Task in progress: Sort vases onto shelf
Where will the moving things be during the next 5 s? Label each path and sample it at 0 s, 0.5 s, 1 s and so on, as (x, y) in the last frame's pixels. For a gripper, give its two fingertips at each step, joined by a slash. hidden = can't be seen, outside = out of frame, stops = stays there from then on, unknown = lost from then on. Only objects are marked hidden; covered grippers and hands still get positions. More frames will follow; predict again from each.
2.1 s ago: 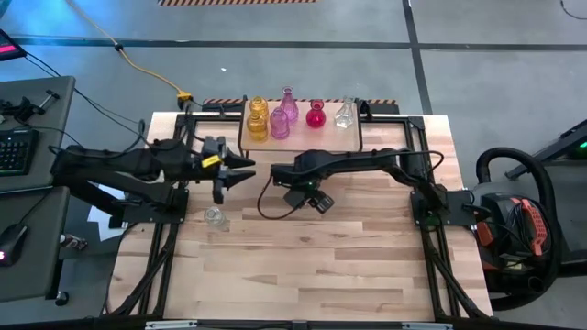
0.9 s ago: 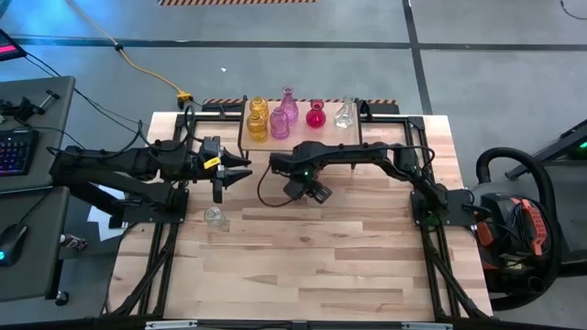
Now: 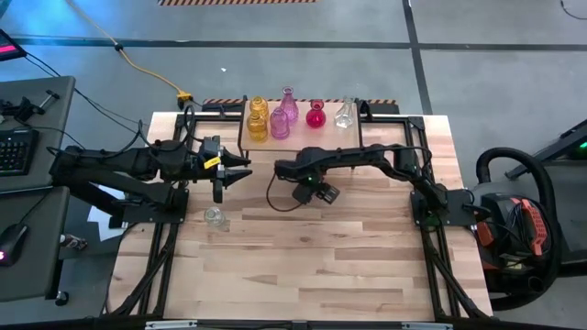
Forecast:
robot's right gripper: (319, 194)/(311, 187) (315, 198)/(307, 191) (302, 209)/(296, 198) (324, 216)/(326, 205) (320, 208)/(327, 199) (310, 189)/(319, 183) (329, 189)/(339, 184) (309, 176)/(318, 174) (309, 182)/(319, 180) stops

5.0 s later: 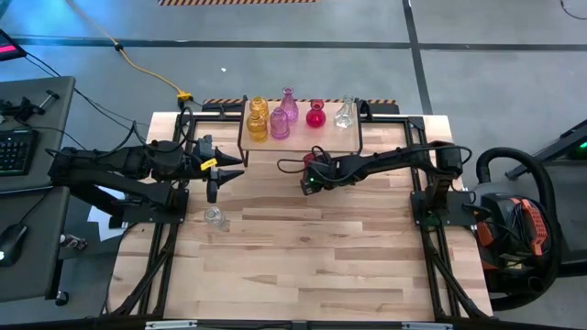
red cylindrical glass vase: (313, 168) (312, 167) (313, 165) (306, 171) (297, 176) (307, 195) (324, 226) (350, 244) (366, 248) (368, 253) (368, 253)
robot's right gripper: (313, 183)/(323, 180) (313, 183)/(323, 180) (318, 184)/(323, 182) (313, 192)/(318, 190) (313, 192)/(317, 188) (324, 210)/(327, 206) (343, 238)/(346, 234) (362, 254)/(367, 251) (374, 255)/(380, 251) (371, 254)/(378, 249) (343, 240)/(349, 234)

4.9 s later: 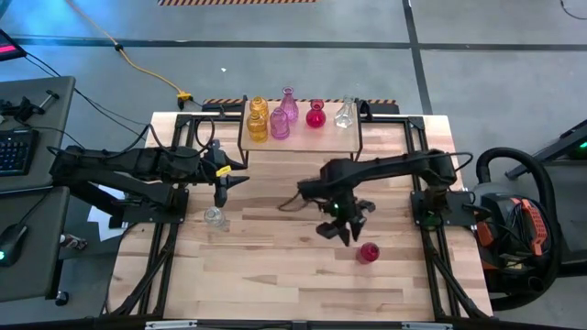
robot's right gripper: (349, 247)/(356, 243) (338, 230)/(345, 224) (354, 246)/(362, 242) (363, 249)/(372, 246) (368, 250)/(376, 248) (370, 251)/(378, 249) (367, 252)/(376, 250) (368, 253)/(376, 250) (368, 253)/(377, 250) (371, 255)/(379, 252) (373, 251)/(382, 248)

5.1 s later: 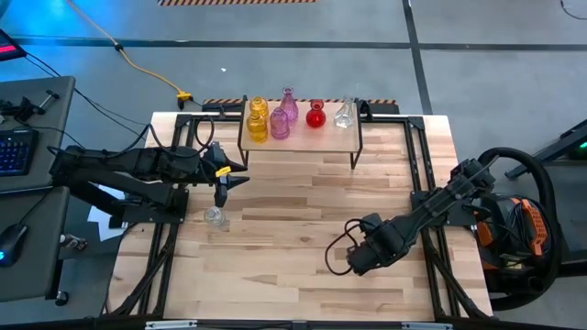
robot's left gripper: (248, 170)/(250, 179) (248, 170)/(250, 179) (248, 169)/(250, 178) (248, 169)/(250, 178) (244, 158)/(247, 167) (243, 158)/(246, 167) (243, 158)/(246, 167) (229, 149)/(231, 157) stops
robot's right gripper: (373, 251)/(382, 248) (376, 254)/(385, 251) (373, 250)/(381, 247) (361, 260)/(369, 258) (359, 247)/(367, 245) (359, 241)/(367, 239) (354, 236)/(362, 232) (360, 231)/(371, 225) (361, 249)/(372, 243) (367, 259)/(377, 251) (365, 262)/(375, 253)

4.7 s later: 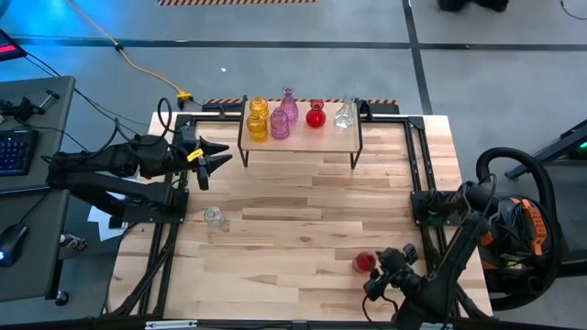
red cylindrical glass vase: (364, 262) (365, 262) (365, 261) (366, 261) (368, 257) (366, 240) (356, 209) (331, 183) (316, 156) (314, 138) (315, 132)
robot's right gripper: (365, 261)/(375, 252) (365, 262)/(374, 253) (364, 258)/(374, 250) (365, 256)/(370, 252) (367, 254)/(371, 250) (363, 236)/(367, 232) (352, 203)/(356, 198) (327, 177)/(331, 172) (312, 147)/(316, 143) (309, 130)/(313, 125) (312, 127)/(315, 121)

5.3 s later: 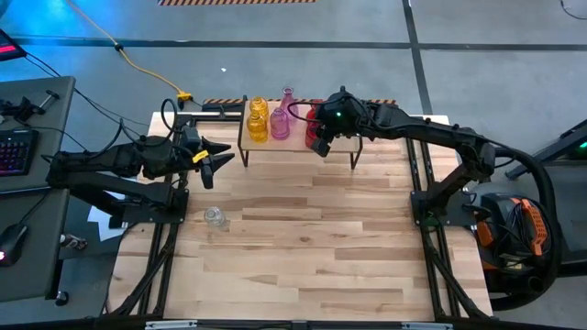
robot's left gripper: (232, 147)/(235, 154) (232, 147)/(235, 154) (232, 147)/(235, 154) (232, 147)/(235, 154) (233, 152)/(236, 159) (225, 198)/(224, 205) (207, 213)/(207, 220) (204, 213)/(205, 220) (208, 212)/(209, 220) stops
robot's right gripper: (310, 128)/(313, 123) (311, 127)/(313, 121) (310, 126)/(314, 119) (309, 120)/(314, 113) (305, 113)/(310, 105) (305, 125)/(309, 116) (303, 146)/(307, 138) (302, 152)/(307, 143) stops

